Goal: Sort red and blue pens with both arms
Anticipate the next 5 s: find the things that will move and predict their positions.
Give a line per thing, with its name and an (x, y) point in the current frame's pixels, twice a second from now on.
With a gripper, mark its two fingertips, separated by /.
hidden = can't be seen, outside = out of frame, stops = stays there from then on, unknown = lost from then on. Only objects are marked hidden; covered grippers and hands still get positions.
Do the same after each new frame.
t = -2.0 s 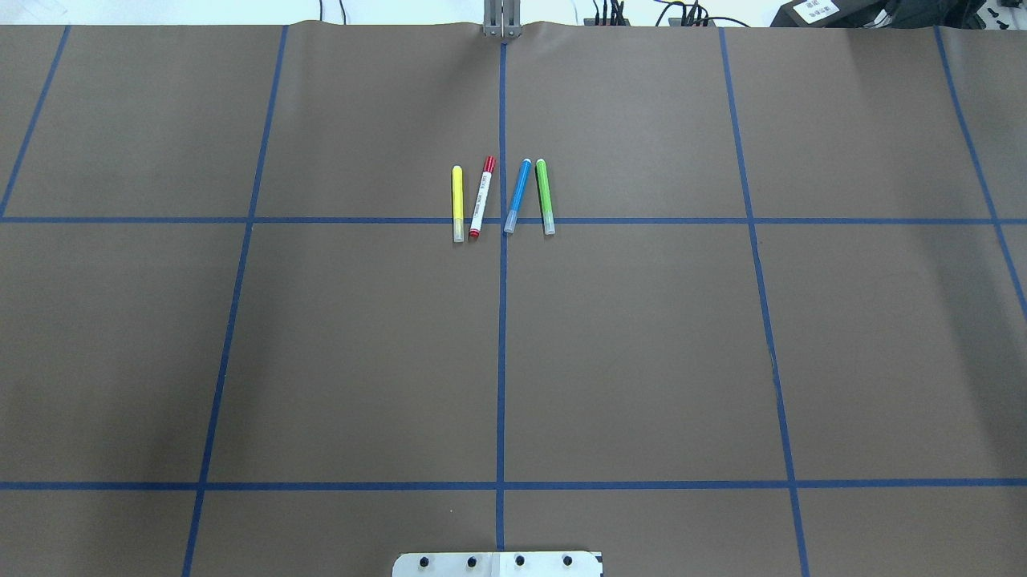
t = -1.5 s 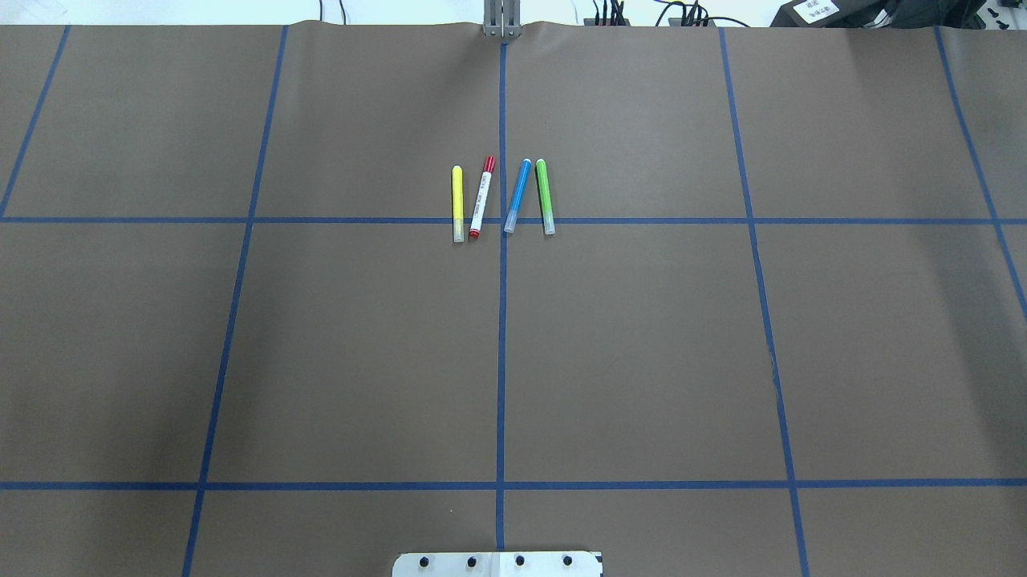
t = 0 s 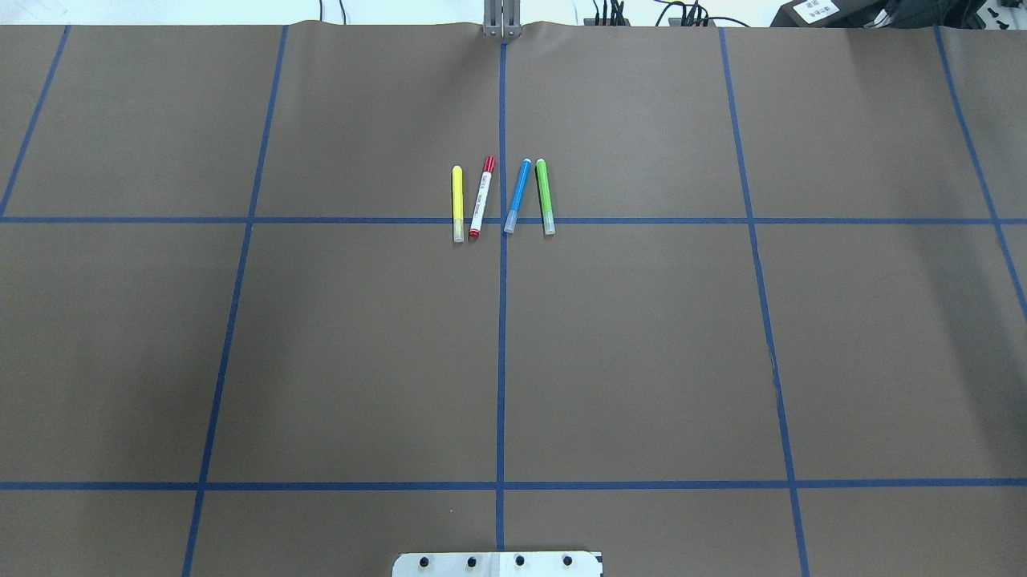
robot's left gripper: outside outside (147, 178)/(213, 180) (311, 193)/(374, 192) (396, 187)/(454, 186) (428, 192)/(483, 196) (444, 190)/(487, 198) (457, 189)/(492, 196) (463, 191)/(493, 198) (464, 195)/(489, 201) (467, 203)/(491, 209)

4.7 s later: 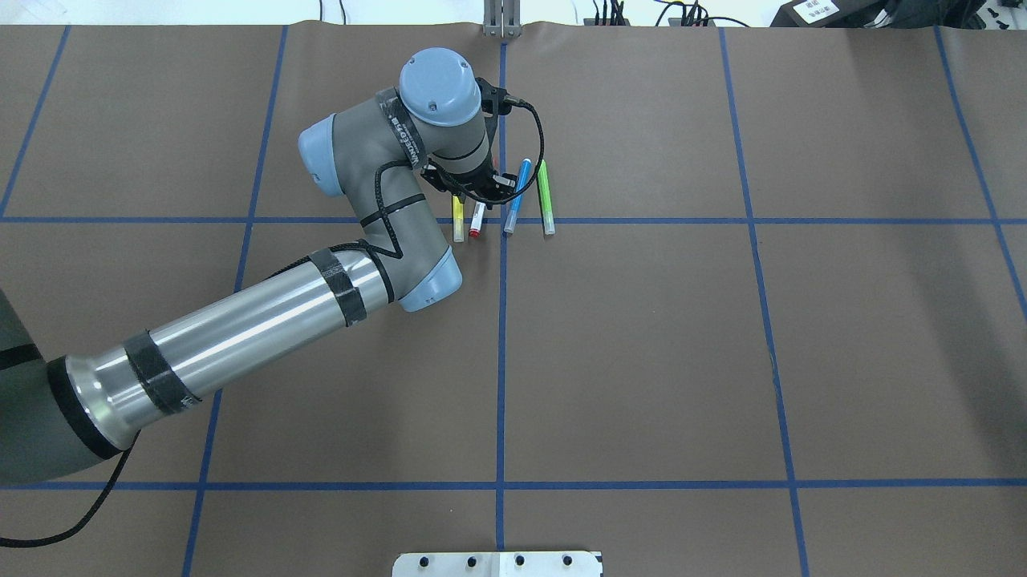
red and white pen: (481, 197) (483, 197) (484, 197) (485, 197) (487, 194) (488, 180) (469, 167) (401, 157) (293, 167) (217, 189) hidden
robot's left gripper: (465, 197)/(490, 203) (469, 207)/(494, 213) (472, 212)/(492, 217) (473, 213)/(489, 217) (474, 214)/(484, 216) (476, 199)/(486, 201) (469, 183)/(479, 185) (396, 177)/(407, 178) (290, 180)/(301, 179) (154, 234)/(165, 233) outside

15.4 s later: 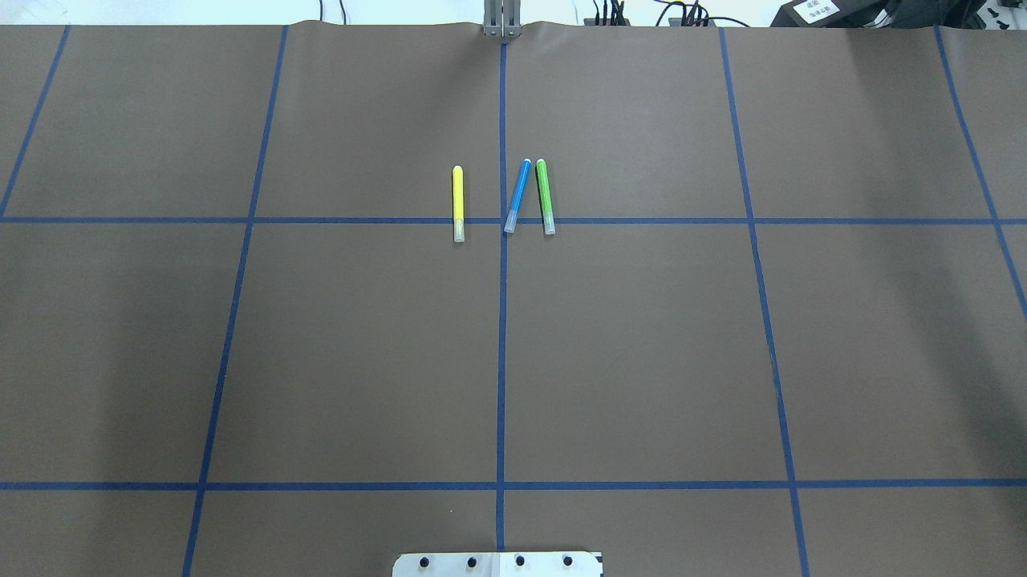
robot's left gripper: outside outside outside outside outside outside/(18, 128) (20, 114)/(72, 125) (22, 116)/(77, 137) (24, 120)/(79, 143) stops
robot's right gripper: outside (1018, 196)/outside (887, 177)/(950, 185) (749, 184)/(812, 184) (658, 195)/(721, 194) (600, 191)/(661, 191) (542, 191)/(602, 193) (503, 165)/(562, 169) (484, 163)/(539, 172) (484, 186)/(535, 194) (488, 193)/(530, 202)

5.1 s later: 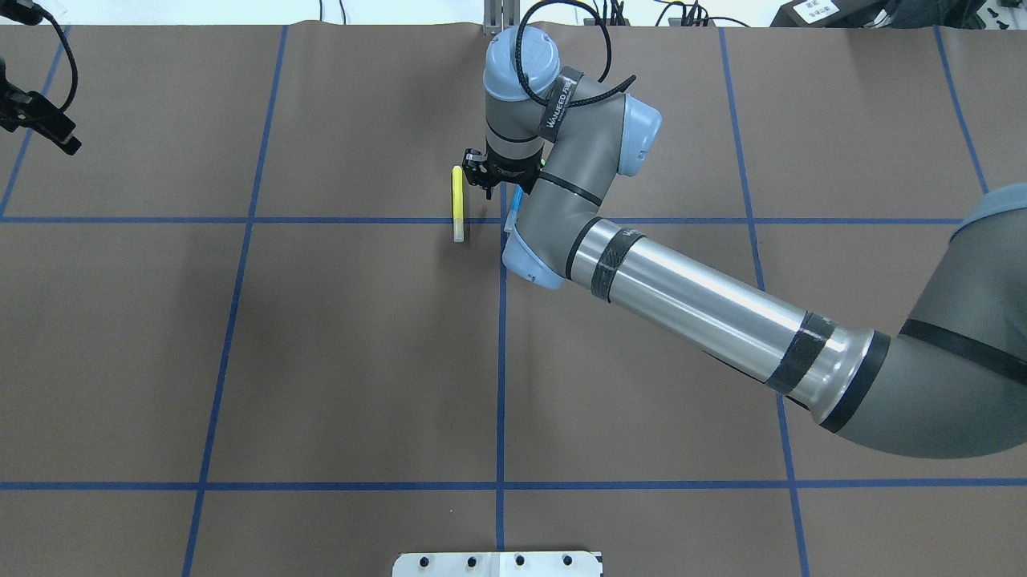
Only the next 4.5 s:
blue pen: (517, 196) (517, 196) (517, 196) (518, 196) (519, 196) (515, 195) (501, 185) (529, 168) (628, 154) (773, 161)
robot's right gripper: (490, 196)/(528, 204) (498, 203)/(528, 209) (501, 208)/(527, 213) (505, 212)/(528, 216) (508, 215)/(521, 218) (507, 218)/(517, 219) (489, 210)/(499, 211) (504, 190)/(515, 192) (606, 175)/(617, 178) (751, 177)/(763, 178)

